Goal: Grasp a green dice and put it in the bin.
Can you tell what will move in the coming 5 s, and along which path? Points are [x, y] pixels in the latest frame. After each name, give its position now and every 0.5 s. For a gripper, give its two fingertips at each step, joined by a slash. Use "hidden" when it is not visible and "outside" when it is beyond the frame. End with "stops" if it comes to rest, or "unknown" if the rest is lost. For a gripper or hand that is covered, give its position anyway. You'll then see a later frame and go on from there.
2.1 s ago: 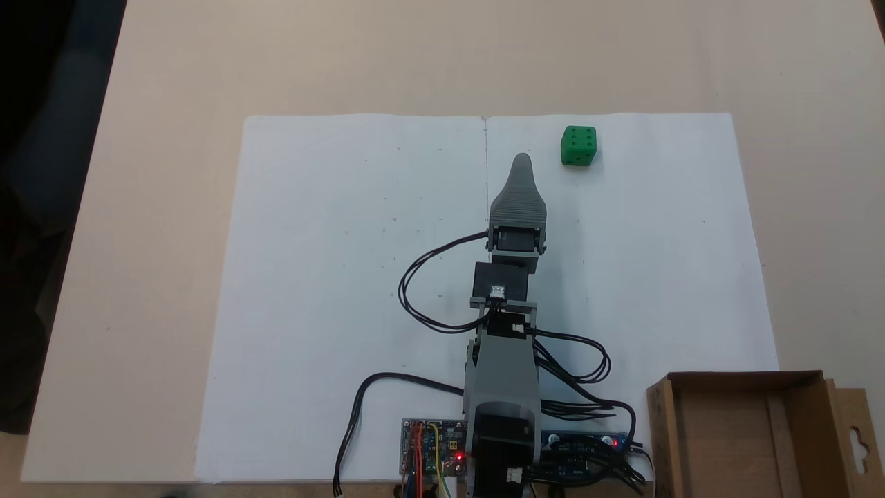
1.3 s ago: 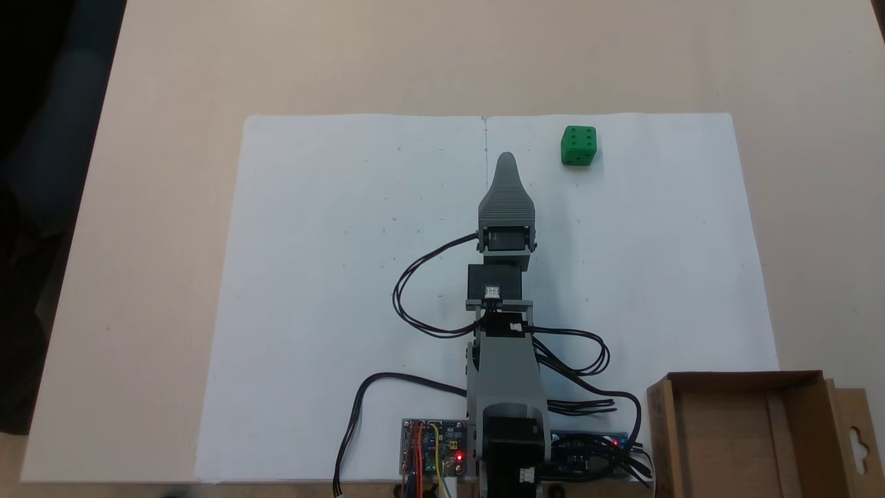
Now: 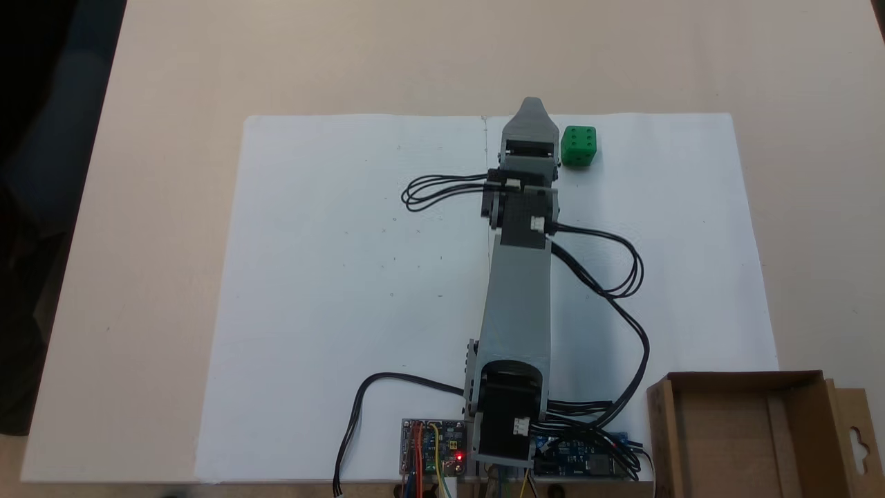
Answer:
gripper: [529, 85]/[522, 133] [554, 59]/[543, 112] [596, 48]/[581, 96] [581, 77]/[577, 122] [603, 80]/[600, 125] [596, 100]/[595, 141] [583, 102]/[584, 142] [580, 100]/[581, 139] [578, 112]/[579, 144] [579, 123]/[579, 143] [631, 96]/[628, 119]

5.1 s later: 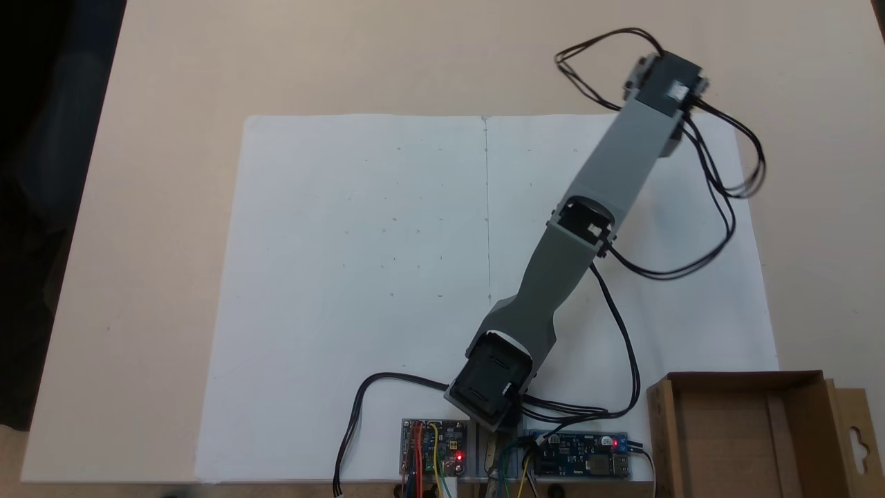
gripper: [651, 94]/[646, 118] [789, 163]/[769, 186] outside/[853, 334] [810, 397]/[778, 404] [818, 425]/[784, 430] [841, 427]/[781, 435] [843, 237]/[788, 264] [657, 34]/[634, 85] [492, 44]/[491, 94] [503, 135]/[500, 177] [504, 169]/[501, 204]

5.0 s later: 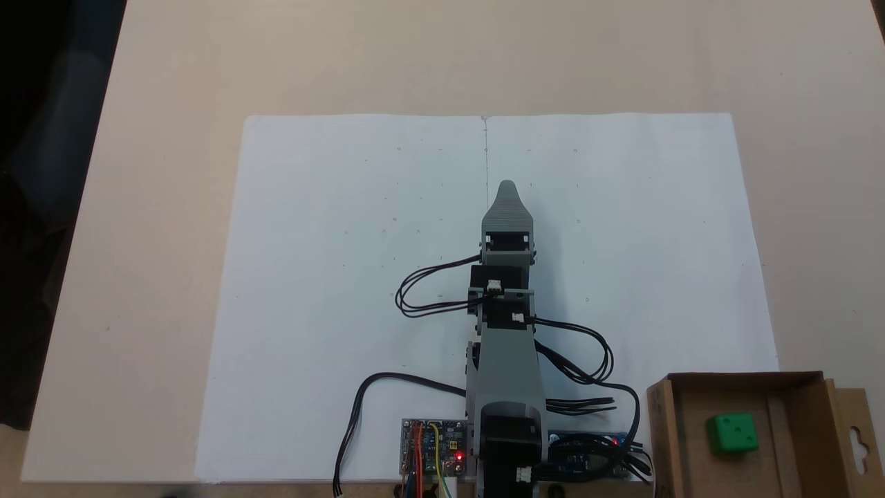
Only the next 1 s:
gripper: [504, 169]/[501, 204] [508, 161]/[504, 186] [512, 158]/[508, 179]

